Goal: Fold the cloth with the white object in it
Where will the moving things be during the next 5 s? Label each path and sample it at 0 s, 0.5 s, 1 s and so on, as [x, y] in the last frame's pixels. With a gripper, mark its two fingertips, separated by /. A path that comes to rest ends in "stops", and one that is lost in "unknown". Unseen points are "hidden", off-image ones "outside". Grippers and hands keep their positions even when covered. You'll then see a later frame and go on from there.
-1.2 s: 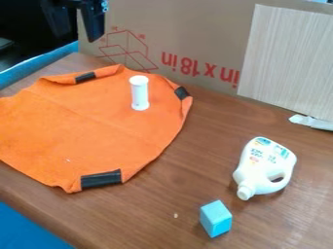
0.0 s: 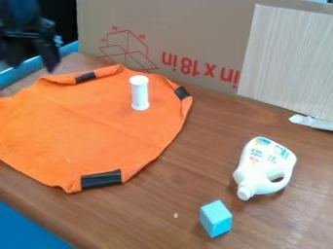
orange cloth: [91, 125] [91, 125] [91, 125] [91, 125] [89, 125] [88, 125] [87, 125] [94, 121] [110, 119] [118, 113] [126, 107]
black robot gripper: [12, 67]/[52, 72] outside outside outside outside outside outside [0, 65]/[4, 63] [43, 55]/[51, 51] [89, 52]/[97, 48] [130, 49]/[138, 46]

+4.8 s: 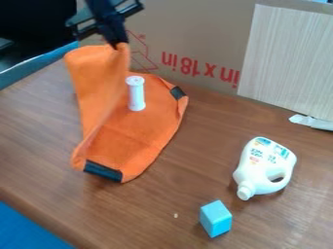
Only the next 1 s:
orange cloth: [123, 110] [131, 102] [133, 111]
black robot gripper: [117, 49]/[125, 46] [148, 49]/[157, 46] [151, 54]/[174, 42]

